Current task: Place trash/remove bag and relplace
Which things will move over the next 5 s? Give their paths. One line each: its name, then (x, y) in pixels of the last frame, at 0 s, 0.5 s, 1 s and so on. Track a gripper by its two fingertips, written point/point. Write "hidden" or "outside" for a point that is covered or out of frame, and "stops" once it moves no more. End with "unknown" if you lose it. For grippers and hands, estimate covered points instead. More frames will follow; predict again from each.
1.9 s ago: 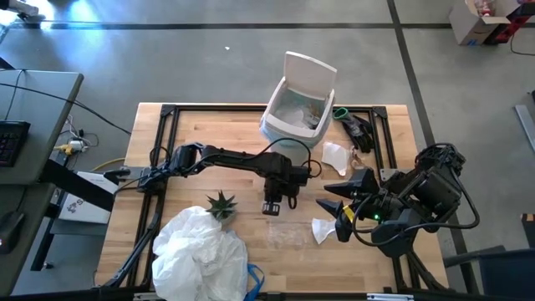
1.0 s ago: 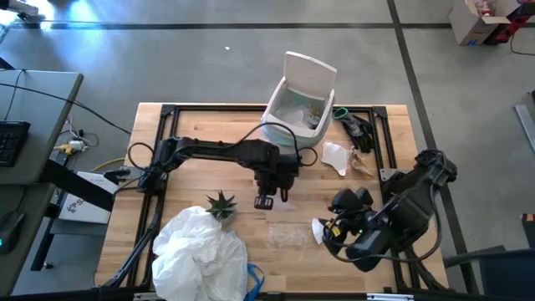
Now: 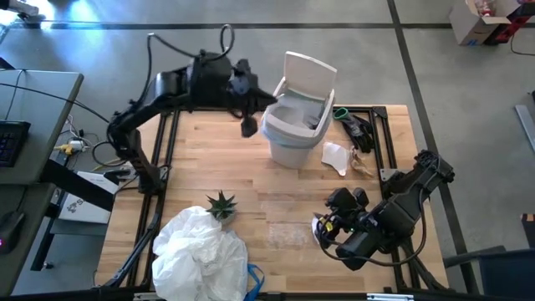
clear plastic wrapper: (279, 206) (279, 206) (279, 206) (279, 206) (279, 206) (279, 206) (279, 206) (279, 206) (279, 206) (287, 185) (293, 146)
robot's left gripper: (276, 98)/(276, 98) (283, 104)/(283, 104) (285, 101)/(286, 107) (282, 117)/(282, 127) (272, 153)/(271, 163) (269, 181)/(268, 190) (272, 191)/(271, 199) (271, 192)/(270, 200) (268, 201)/(268, 201) (280, 192)/(280, 192) (289, 127)/(289, 127)
robot's right gripper: (316, 213)/(326, 205) (311, 210)/(321, 202) (311, 206)/(321, 198) (312, 205)/(322, 197) (312, 198)/(322, 190) stops

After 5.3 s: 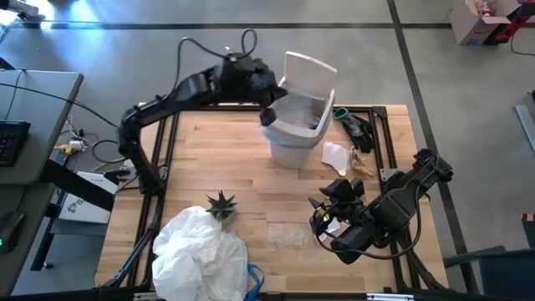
robot's left gripper: (286, 93)/(286, 93) (287, 97)/(288, 100) (286, 89)/(288, 97) (253, 102)/(254, 111) (243, 116)/(243, 125) (242, 120)/(242, 130) (242, 120)/(242, 130) (241, 121)/(241, 131) (241, 122)/(241, 131) (239, 128)/(239, 137) (239, 143)/(239, 152)
robot's right gripper: (310, 197)/(320, 189) (309, 197)/(319, 189) (314, 203)/(324, 195) (315, 206)/(325, 202) (302, 191)/(309, 187) (306, 191)/(313, 188) (314, 189)/(315, 188) (311, 191)/(311, 191) (292, 178)/(292, 178) (296, 115)/(296, 115) (308, 104)/(308, 104)

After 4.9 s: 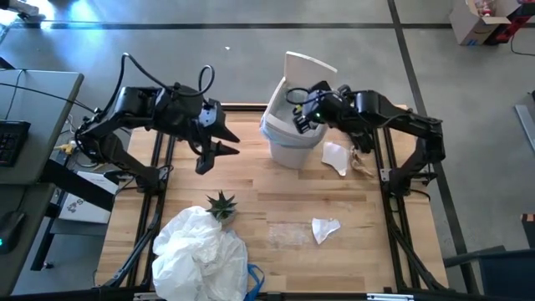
clear plastic wrapper: (286, 235) (286, 235) (286, 235) (286, 235) (286, 235) (286, 235) (287, 235) (287, 231) (284, 220) (281, 209) (281, 156)
robot's left gripper: (239, 141)/(239, 151) (243, 153)/(242, 163) (245, 176)/(243, 185) (266, 201)/(263, 208) (263, 220)/(261, 227) (271, 229)/(268, 235) (277, 232)/(275, 239) (274, 231)/(273, 234) (272, 226)/(272, 226) (271, 204)/(271, 204) (270, 152)/(270, 152)
robot's right gripper: (309, 104)/(309, 104) (303, 108)/(308, 105) (292, 131)/(298, 126) (317, 176)/(322, 171) (318, 199)/(323, 192) (316, 199)/(321, 193) (314, 193)/(319, 187) (314, 193)/(319, 187) (314, 193)/(319, 187) (314, 193)/(319, 187) (316, 199)/(321, 192)

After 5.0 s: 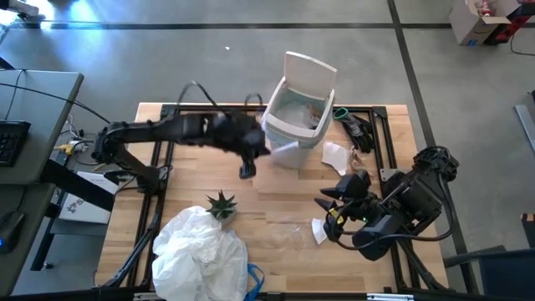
clear plastic wrapper: (281, 156) (297, 103) (293, 114) stops
clear plastic wrapper: (288, 236) (288, 236) (288, 236) (288, 236) (288, 236) (288, 236) hidden hidden (273, 212) (277, 182) (296, 115)
robot's left gripper: (270, 152)/(270, 152) (285, 106)/(285, 106) (284, 108)/(284, 111) (273, 94)/(275, 102) (251, 90)/(252, 98) (251, 98)/(252, 106) (248, 103)/(250, 111) (248, 105)/(250, 113) (248, 106)/(249, 114) (241, 113)/(243, 121) (246, 133)/(246, 141)
robot's right gripper: (316, 199)/(321, 192) (311, 208)/(316, 201) (307, 213)/(312, 207) (317, 225)/(321, 219) (308, 246)/(315, 239) (282, 233)/(288, 222) (281, 238)/(287, 228) (279, 236)/(279, 236) (288, 219)/(288, 219) (279, 180)/(279, 180) (307, 116)/(307, 116)

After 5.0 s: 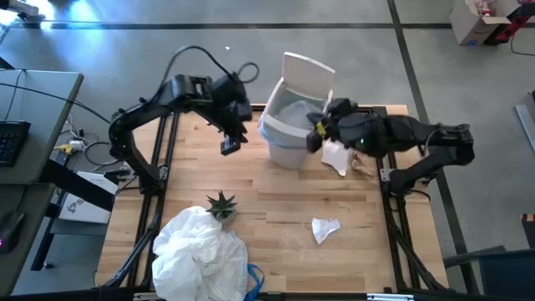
clear plastic wrapper: (296, 115) (298, 103) (295, 111) (293, 114) stops
clear plastic wrapper: (293, 238) (293, 238) (293, 238) (293, 238) (293, 238) (293, 238) (293, 238) (293, 238) (293, 238) (293, 238) (298, 216)
robot's left gripper: (246, 133)/(246, 141) (261, 163)/(259, 171) (261, 165)/(260, 173) (265, 173)/(262, 181) (262, 193)/(260, 199) (281, 216)/(277, 223) (286, 232)/(283, 237) (296, 233)/(291, 244) (296, 232)/(291, 243) (287, 236)/(287, 237) (292, 209)/(292, 209)
robot's right gripper: (307, 116)/(307, 116) (312, 102)/(312, 102) (301, 105)/(305, 102) (300, 109)/(310, 102) (319, 151)/(327, 142) (326, 191)/(334, 181) (326, 199)/(334, 189) (328, 201)/(336, 191) (333, 207)/(341, 198) stops

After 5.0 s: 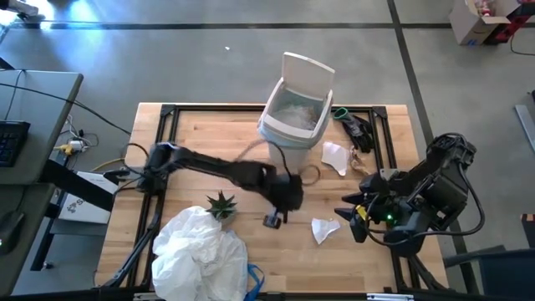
clear plastic wrapper: (298, 216) (300, 163) (298, 132) (298, 115) stops
robot's left gripper: (292, 209)/(292, 209) (292, 140)/(292, 140) (288, 106)/(288, 106) (288, 108)/(289, 114) (287, 113)/(288, 121) (283, 111)/(284, 119) (285, 108)/(284, 117) (282, 100)/(281, 109) (269, 101)/(268, 111) (252, 111)/(252, 120) (248, 130)/(247, 137)
robot's right gripper: (336, 210)/(343, 200) (336, 227)/(345, 217) (326, 244)/(335, 235) (327, 253)/(337, 246) (334, 242)/(345, 238) (339, 236)/(350, 234) (337, 241)/(347, 240) (344, 241)/(345, 241) (345, 238)/(345, 238) (318, 185)/(318, 185) (315, 114)/(315, 114)

